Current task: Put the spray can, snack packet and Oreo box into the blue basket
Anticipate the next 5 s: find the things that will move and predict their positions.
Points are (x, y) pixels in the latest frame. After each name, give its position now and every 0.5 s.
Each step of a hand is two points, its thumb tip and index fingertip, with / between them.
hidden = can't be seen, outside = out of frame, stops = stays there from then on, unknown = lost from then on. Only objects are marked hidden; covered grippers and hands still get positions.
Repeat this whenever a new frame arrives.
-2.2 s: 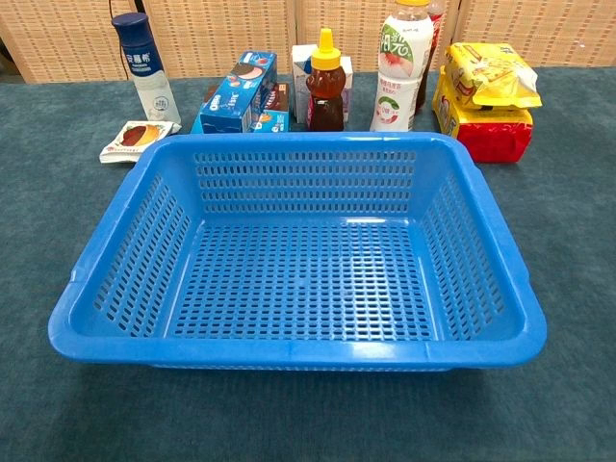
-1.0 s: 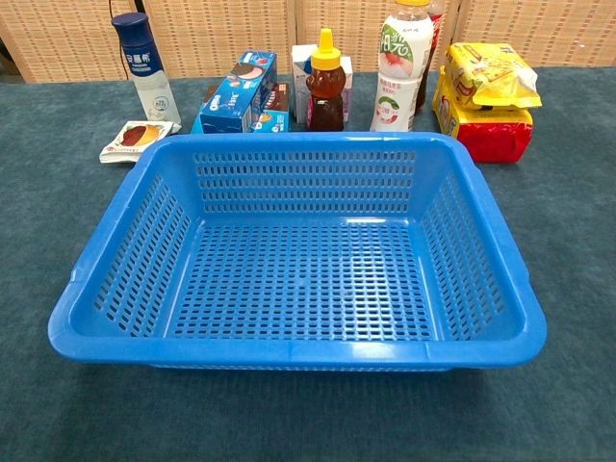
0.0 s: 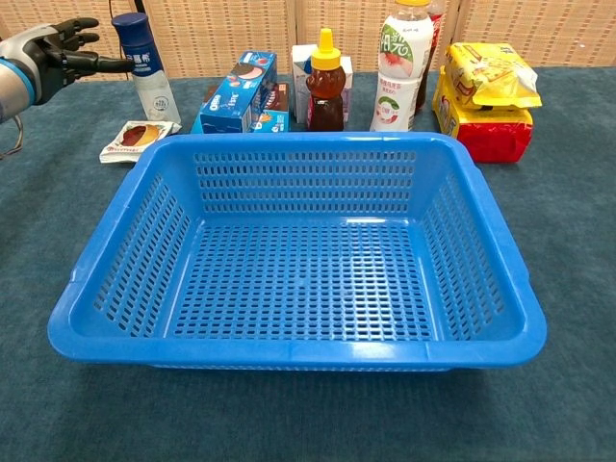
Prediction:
white bottle with navy top (spray can): (147, 74) (148, 75) (136, 56) (134, 18) (180, 14) (245, 83) (303, 142) (313, 196) (323, 230) stops
blue plastic basket: (298, 248) (298, 248) (298, 248) (298, 248) (298, 248) (298, 248) (297, 246) (294, 236) stops
five-fingered robot hand: (132, 65)/(96, 22) (156, 75)/(128, 40) (135, 50)/(117, 29) (111, 15)/(94, 0) outside (236, 90)/(276, 57) (295, 158)/(323, 92) (296, 188)/(352, 130) (247, 109)/(297, 59) (152, 68)/(193, 2) (90, 123)/(131, 39)

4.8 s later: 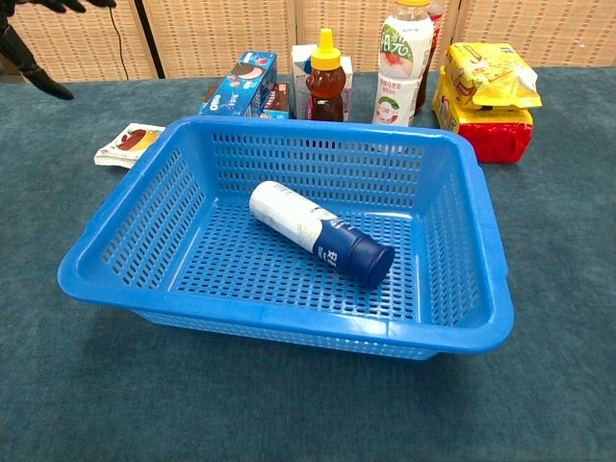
white snack packet: (135, 145) (135, 145) (135, 144) (132, 138) (162, 105) (242, 57) (275, 146) (271, 240) (256, 269) (250, 275) (250, 275)
five-fingered robot hand: (70, 97)/(114, 4) (118, 161)/(158, 91) (128, 164)/(165, 100) (138, 155)/(161, 107) (168, 121)/(188, 73) (233, 84)/(268, 12) (249, 178)/(310, 115) (238, 225)/(333, 130) (198, 142)/(276, 42) (148, 73)/(211, 0) (149, 77)/(228, 2)

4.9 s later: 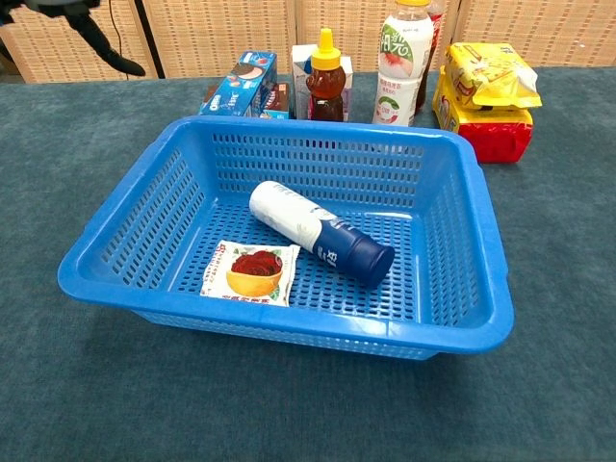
blue Oreo box: (240, 94) (240, 94) (240, 94) (240, 94) (239, 94) (233, 43) (259, 6) (305, 104) (321, 195) (382, 225) (415, 244)
five-fingered robot hand: (142, 73)/(217, 0) (176, 94)/(273, 10) (169, 113)/(252, 37) (193, 117)/(277, 58) (202, 113)/(268, 77) (193, 60)/(258, 18) (192, 23)/(278, 0) (192, 117)/(320, 75) (236, 197)/(346, 159) (334, 222)/(430, 133) (287, 182)/(423, 24)

